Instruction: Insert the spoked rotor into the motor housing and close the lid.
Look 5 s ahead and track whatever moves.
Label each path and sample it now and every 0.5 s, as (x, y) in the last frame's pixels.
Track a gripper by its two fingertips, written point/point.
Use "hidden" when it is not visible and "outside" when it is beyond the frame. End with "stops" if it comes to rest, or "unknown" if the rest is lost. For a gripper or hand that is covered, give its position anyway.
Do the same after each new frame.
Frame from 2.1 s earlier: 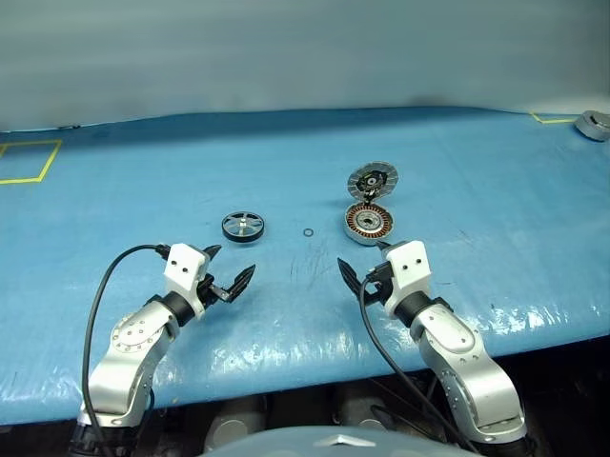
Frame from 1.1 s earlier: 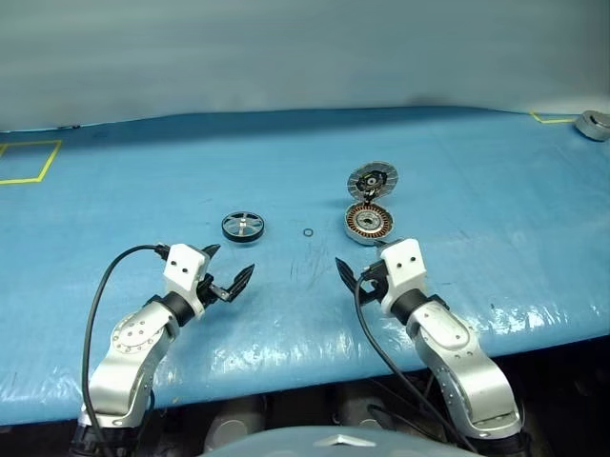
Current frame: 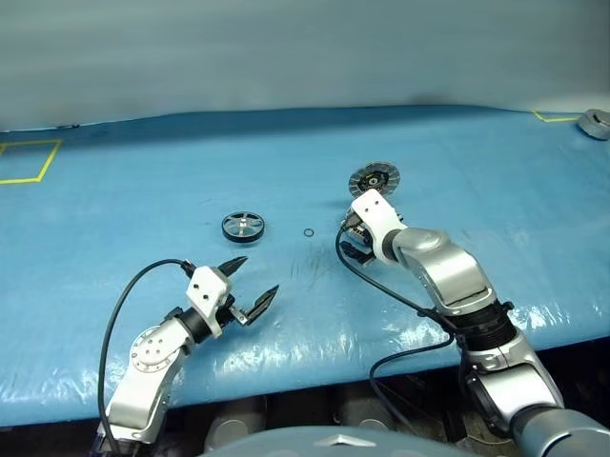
motor housing with copper coils: (369, 224) (356, 234) (304, 265) (281, 284) (282, 284) (285, 285) (287, 283) (285, 281) (287, 280) (285, 279) (279, 281)
round metal housing lid: (375, 181) (358, 191) (302, 226) (248, 256) (252, 255) (254, 254) (255, 254) (263, 248) (280, 235) (284, 237) (274, 238)
left gripper: (248, 257)/(279, 285) (244, 263)/(274, 289) (228, 258)/(261, 281) (219, 252)/(254, 275) (223, 252)/(256, 278) (223, 250)/(257, 276) (223, 252)/(257, 277) (222, 255)/(258, 279) (221, 259)/(258, 280) (221, 260)/(256, 282) (213, 259)/(249, 280)
right gripper: (341, 244)/(383, 217) (338, 246)/(372, 221) (289, 277)/(314, 247) (269, 297)/(282, 257) (279, 302)/(287, 262) (284, 306)/(288, 262) (285, 307)/(289, 259) (277, 301)/(290, 259) (270, 294)/(296, 261) (268, 293)/(291, 258) (246, 295)/(268, 255)

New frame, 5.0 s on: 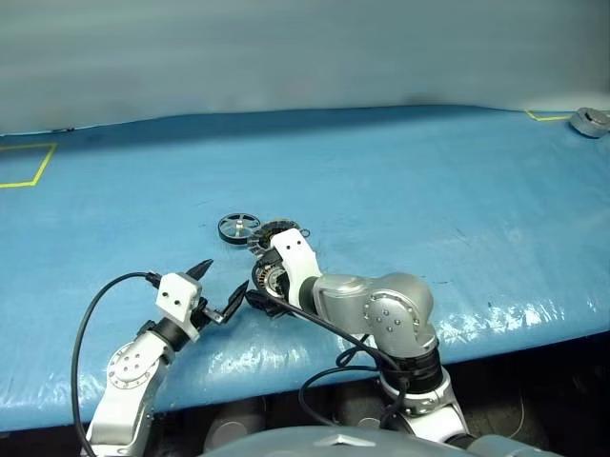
small dark washer ring: (305, 232) (305, 232) (305, 232) (305, 232) (305, 232) hidden (303, 248) (292, 260) (281, 272) (275, 275) (271, 280)
left gripper: (213, 259)/(249, 280) (214, 260)/(249, 282) (221, 264)/(253, 288) (226, 267)/(257, 293) (226, 269)/(257, 296) (226, 268)/(257, 295) (227, 268)/(259, 294) (231, 265)/(263, 292) (235, 262)/(268, 290) (241, 273)/(272, 304) (240, 278)/(272, 307)
right gripper: (246, 295)/(268, 255) (265, 288)/(285, 249) (303, 269)/(333, 243) (305, 251)/(332, 235) (292, 247)/(312, 231) (299, 244)/(307, 237) (301, 249)/(304, 247) (291, 261)/(294, 259) (280, 273)/(283, 270) (273, 276)/(276, 273) (270, 281)/(272, 279)

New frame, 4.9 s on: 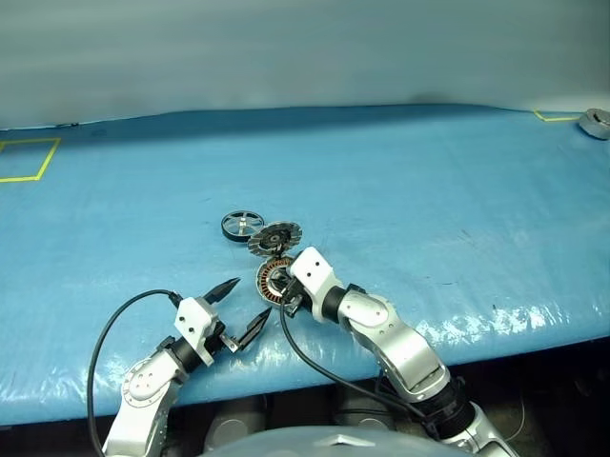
left gripper: (240, 278)/(272, 307) (240, 279)/(272, 307) (240, 278)/(272, 306) (240, 280)/(272, 308) (242, 280)/(274, 308) (225, 262)/(258, 287) (211, 216)/(238, 236) (240, 214)/(243, 220) (239, 211)/(243, 222) (237, 212)/(245, 227) (234, 217)/(241, 234)
right gripper: (270, 281)/(273, 278) (269, 284)/(272, 281) (278, 280)/(281, 276) (277, 280)/(280, 276) (281, 283)/(284, 277) (286, 279)/(289, 275) (313, 278)/(316, 275) stops

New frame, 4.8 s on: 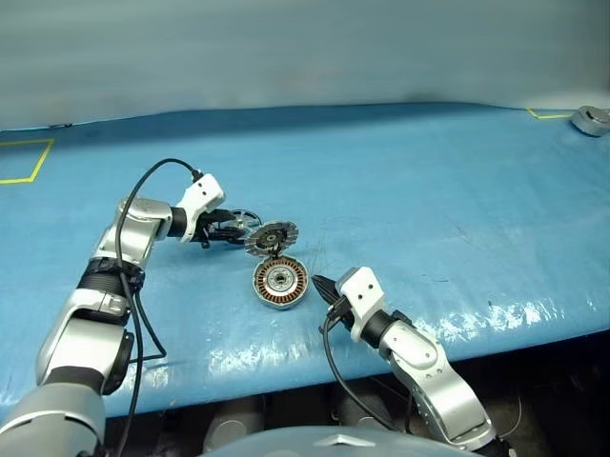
spoked rotor: (241, 227) (238, 229) (238, 230) (240, 227) (240, 226) (239, 226) (237, 226) (237, 224) (233, 227) (219, 265) (250, 294)
left gripper: (235, 215)/(245, 232) (231, 220)/(235, 237) (231, 232)/(232, 239) (229, 229)/(233, 247) (229, 202)/(237, 228) (235, 199)/(241, 223) (237, 211)/(240, 233) (239, 217)/(240, 230) (234, 222)/(235, 231) (219, 256)/(220, 270) (248, 280)/(246, 302)

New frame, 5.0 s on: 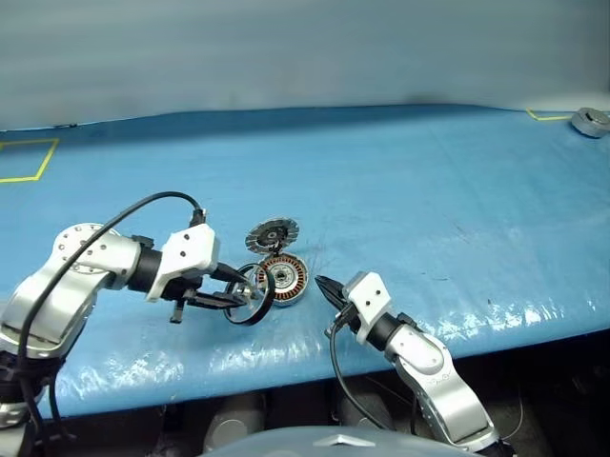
spoked rotor: (250, 294) (275, 274) (276, 269) (273, 270) (273, 272) (274, 275) stops
left gripper: (248, 280)/(246, 302) (270, 264)/(274, 282) (271, 261)/(275, 277) (268, 262)/(271, 279) (268, 265)/(271, 281) (265, 268)/(267, 287) (278, 278)/(279, 289) (281, 286)/(282, 289) (250, 287)/(253, 289) (229, 244)/(232, 247) (237, 211)/(239, 215)
right gripper: (315, 278)/(317, 275) (311, 279)/(314, 276) (311, 280)/(314, 277) (312, 279)/(315, 276) (314, 279)/(316, 276) (315, 279)/(317, 276) (315, 267)/(318, 264) (308, 255)/(311, 252) (284, 267)/(287, 264) (299, 269)/(302, 266) (312, 277)/(315, 274)

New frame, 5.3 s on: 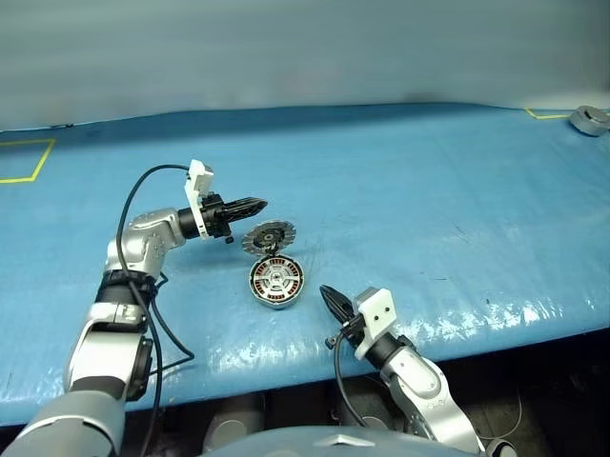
round metal housing lid: (269, 237) (271, 250) (275, 263) (279, 273) stops
left gripper: (266, 201)/(267, 204) (285, 236)/(287, 240) (288, 239)/(290, 242) (288, 237)/(290, 240) (265, 257)/(267, 260) (254, 288)/(257, 290) (250, 296)/(253, 299) (246, 294)/(249, 296) (241, 290)/(244, 293) (234, 272)/(237, 273) (251, 266)/(254, 268)
right gripper: (319, 288)/(322, 285) (320, 290)/(323, 288) (326, 280)/(329, 277) (334, 266)/(337, 264) (303, 249)/(306, 246) (267, 285)/(289, 250) (267, 288)/(287, 254) stops

